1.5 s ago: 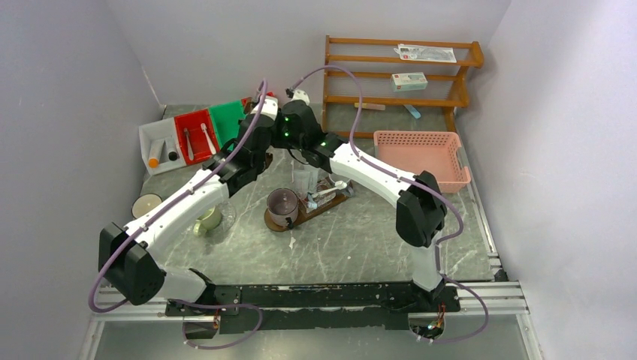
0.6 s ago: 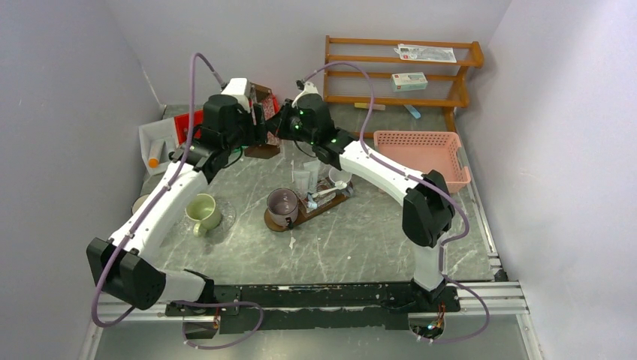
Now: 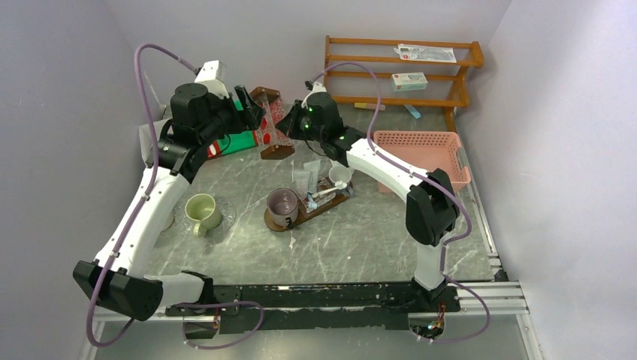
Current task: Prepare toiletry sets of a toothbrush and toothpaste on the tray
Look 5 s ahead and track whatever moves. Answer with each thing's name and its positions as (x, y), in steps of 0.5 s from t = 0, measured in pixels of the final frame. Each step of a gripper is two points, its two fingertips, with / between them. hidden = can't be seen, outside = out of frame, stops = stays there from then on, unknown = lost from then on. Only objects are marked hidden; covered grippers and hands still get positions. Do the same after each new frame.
clear acrylic holder with brown wooden ends: (271, 123) (270, 124) (269, 125) (267, 127) (265, 127) (266, 130) (266, 132) (250, 140) (230, 152) (213, 167) (203, 176)
robot's left gripper: (240, 112)/(264, 110) (237, 127)/(250, 122) (245, 133)/(256, 129) (246, 130)/(257, 126) (251, 131)/(260, 127) (253, 134)/(259, 131) (253, 137)/(258, 134) (240, 142)/(245, 139) (218, 160)/(223, 155) (207, 174)/(211, 168) (199, 186)/(202, 180)
robot's right gripper: (277, 126)/(278, 126) (276, 131)/(277, 131) (275, 127)/(276, 128) (273, 128)/(273, 128) (270, 130)/(270, 130) (271, 132)/(272, 132) (271, 134)/(272, 134) (262, 129)/(272, 129) (280, 116)/(296, 116) (306, 126)/(326, 125) (337, 132)/(363, 133)

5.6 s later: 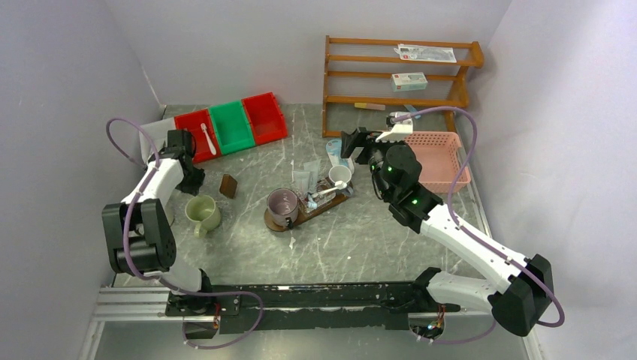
robot's left gripper: (197, 192)/(199, 187) (192, 193)/(194, 187) (190, 192)/(192, 186) (190, 193)/(192, 187) (187, 195)/(191, 183) (173, 180)/(183, 161) (162, 158)/(181, 146) (154, 149)/(168, 140) (168, 155)/(177, 149) (170, 156)/(179, 150) (175, 155)/(180, 151)
robot's right gripper: (343, 131)/(371, 132) (344, 131)/(372, 132) (345, 131)/(373, 132) (345, 132)/(373, 133) (345, 131)/(373, 132) (347, 130)/(376, 132) (355, 133)/(386, 135) stops

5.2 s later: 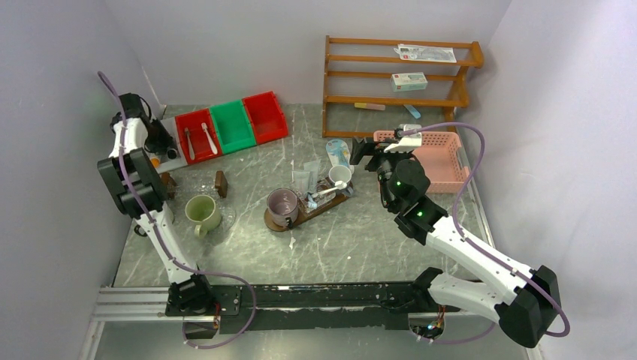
white toothpaste tube with black cap: (169, 140) (173, 130) (206, 128) (246, 131) (262, 133) (272, 136) (277, 140) (285, 141) (295, 138) (293, 143) (287, 150)
robot's left gripper: (173, 151)/(178, 148) (171, 138)/(176, 134) (206, 138)/(211, 136) (244, 145)/(249, 143) (263, 144)/(266, 144) (270, 150)/(274, 151) (276, 156)/(279, 159) (273, 152)/(281, 157) (273, 121)/(287, 135) (280, 118)/(285, 136) (291, 130)/(289, 147)
robot's right gripper: (355, 136)/(386, 137) (346, 137)/(376, 136) (326, 146)/(353, 140) (304, 153)/(326, 148) (279, 164)/(298, 157) (277, 160)/(294, 151) (270, 143)/(283, 138) (278, 140)/(281, 139) (292, 134)/(295, 132) (287, 144)/(288, 139) (281, 152)/(281, 146)

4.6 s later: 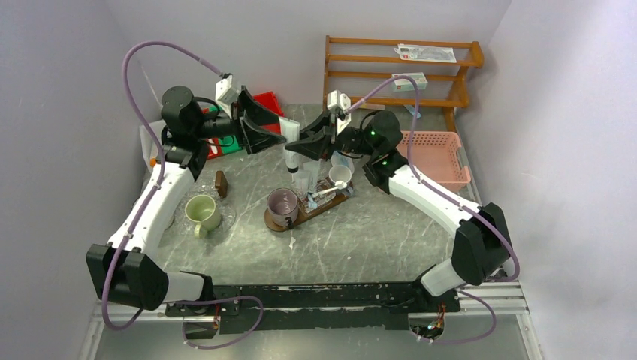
white toothpaste tube with black cap: (291, 144) (286, 152) (285, 157) (276, 151) (258, 152) (228, 160) (208, 164) (202, 166) (202, 167) (203, 171) (203, 175)
robot's left gripper: (284, 121)/(286, 140) (291, 133)/(289, 145) (292, 142)/(292, 145) (291, 135)/(291, 136) (260, 129)/(261, 129) (227, 139)/(228, 139) (190, 146)/(191, 146) (189, 144)/(190, 144) (192, 149)/(193, 149) (194, 150)/(194, 150) (198, 156)/(199, 155)
robot's right gripper: (285, 145)/(286, 139) (281, 154)/(280, 149) (279, 158)/(279, 152) (280, 159)/(281, 137) (291, 159)/(300, 131) (314, 159)/(333, 135) (333, 153)/(357, 131) stops

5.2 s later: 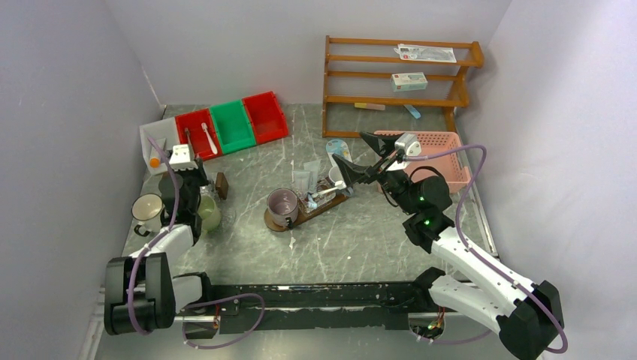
white toothpaste tube with orange cap: (156, 152) (156, 152) hidden hidden hidden hidden hidden hidden hidden hidden (171, 116)
robot's left gripper: (199, 158)/(200, 158) (197, 160)/(204, 160) (185, 152)/(205, 150) (175, 143)/(203, 138) (160, 144)/(189, 137) (151, 147)/(171, 143) (151, 151)/(169, 150) (153, 151)/(168, 152) (159, 153)/(168, 152) (154, 138)/(163, 137) (168, 129)/(177, 126)
robot's right gripper: (334, 153)/(360, 131) (335, 153)/(360, 131) (336, 152)/(362, 131) (335, 154)/(362, 132) (333, 157)/(359, 135) (330, 160)/(358, 137) (325, 161)/(353, 139) (325, 161)/(352, 139) (325, 161)/(353, 139) (324, 161)/(351, 139) (318, 160)/(343, 137)

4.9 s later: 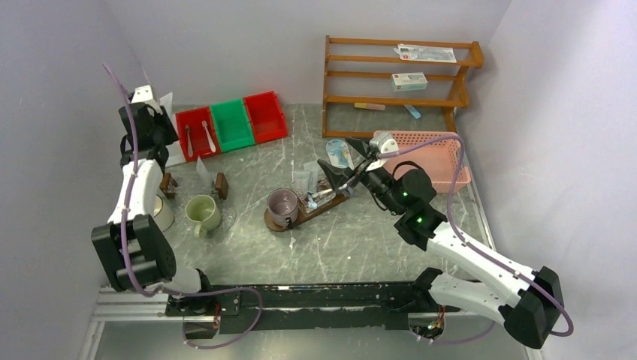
white toothpaste tube with orange cap: (166, 116) (208, 120) (248, 132) (287, 144) (289, 148) (296, 145) (303, 141) (302, 154) (298, 171) (295, 176) (292, 180)
robot's left gripper: (164, 130)/(173, 128) (213, 128)/(221, 129) (254, 144)/(260, 147) (279, 157)/(286, 161) (280, 160)/(288, 164) (277, 160)/(289, 166) (271, 143)/(288, 156) (278, 134)/(288, 154) (291, 145)/(292, 168) (295, 157)/(292, 172) (296, 167)/(295, 171)
robot's right gripper: (318, 159)/(344, 137) (306, 162)/(328, 141) (289, 152)/(308, 138) (274, 146)/(294, 144) (278, 145)/(290, 146) (279, 148)/(283, 148) (289, 140)/(293, 138) (294, 154)/(297, 149) (289, 174)/(290, 167) (283, 179)/(282, 172) (280, 182)/(279, 175)

